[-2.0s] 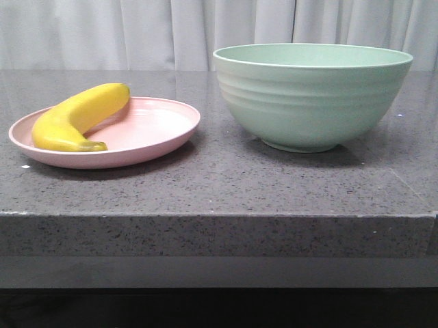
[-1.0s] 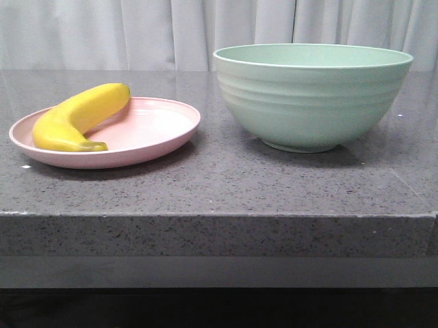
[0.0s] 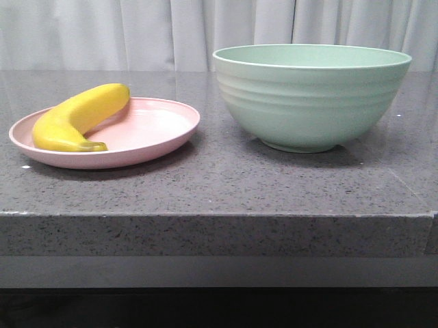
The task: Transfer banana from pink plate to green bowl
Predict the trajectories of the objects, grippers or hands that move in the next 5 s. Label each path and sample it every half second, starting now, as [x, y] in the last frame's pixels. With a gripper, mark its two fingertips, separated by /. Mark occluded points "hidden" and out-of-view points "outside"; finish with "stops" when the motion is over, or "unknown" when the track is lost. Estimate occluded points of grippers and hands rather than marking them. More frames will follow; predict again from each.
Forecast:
yellow banana: [80, 115] [80, 115] [80, 115] [80, 115] [81, 116] [85, 117] [93, 113] [76, 23] hidden [197, 4] [200, 6]
left black gripper: outside outside outside outside [33, 89]/[100, 93] [42, 113]/[102, 121] [52, 120]/[108, 129] outside outside outside outside

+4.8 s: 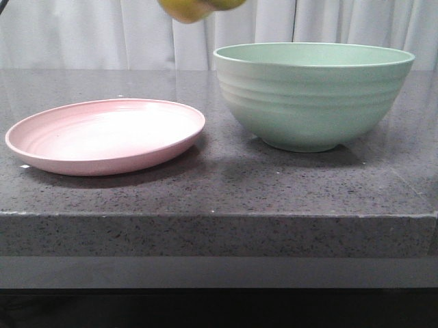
yellow banana: [198, 4] [203, 7] [207, 11] [213, 14] [269, 14] [285, 36] [286, 56] [287, 67] [284, 67] [287, 64] [288, 64]
right black gripper: outside outside outside outside outside [268, 38]/[301, 33] [267, 42]/[304, 37] [265, 48]/[307, 44] [275, 44]/[300, 38] [289, 9]/[307, 1] outside

